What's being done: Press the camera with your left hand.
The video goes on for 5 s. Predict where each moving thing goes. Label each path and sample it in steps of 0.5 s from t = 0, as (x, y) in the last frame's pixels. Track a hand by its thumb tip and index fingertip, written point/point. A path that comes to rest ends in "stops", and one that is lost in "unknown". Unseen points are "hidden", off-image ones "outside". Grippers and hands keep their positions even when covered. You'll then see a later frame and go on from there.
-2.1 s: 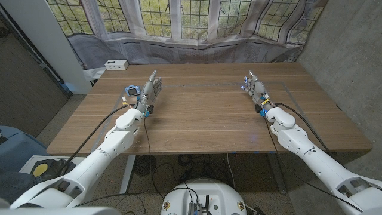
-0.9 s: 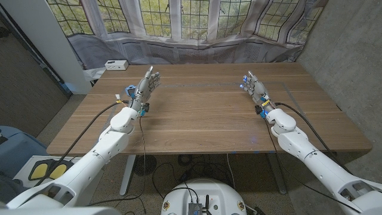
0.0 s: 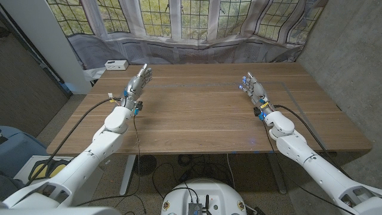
left robot hand: (146, 64)/(150, 69) (143, 62)/(147, 66) (138, 60)/(140, 64) (135, 59)/(132, 63) (133, 59)/(128, 62) (131, 60)/(127, 61) (130, 62)/(125, 61) (132, 62)/(125, 62) (135, 63)/(125, 64) (138, 64)/(125, 65) (140, 67)/(127, 70)

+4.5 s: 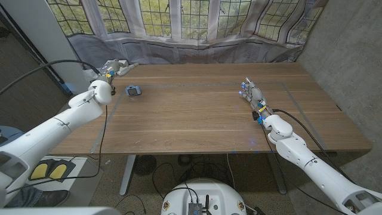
left robot hand: (138, 64)/(125, 65) (140, 67)/(127, 70) (141, 70)/(128, 74) (143, 73)/(130, 79) (146, 75)/(133, 82) (149, 77)/(135, 85) (151, 77)/(137, 86) stops

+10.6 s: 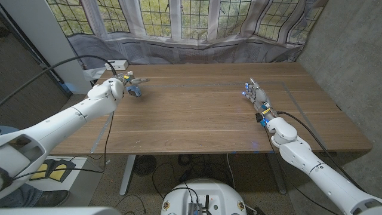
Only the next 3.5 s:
left robot hand: (149, 79)/(134, 87) (149, 78)/(134, 80) (149, 77)/(135, 74) (151, 74)/(140, 69) (156, 71)/(147, 67) (161, 67)/(154, 65) (161, 63)/(158, 64) (159, 60)/(160, 64)
right robot hand: (251, 78)/(247, 84) (252, 78)/(247, 84) (253, 78)/(248, 84) (254, 77)/(249, 83) (254, 75)/(249, 80) (255, 73)/(249, 78) stops

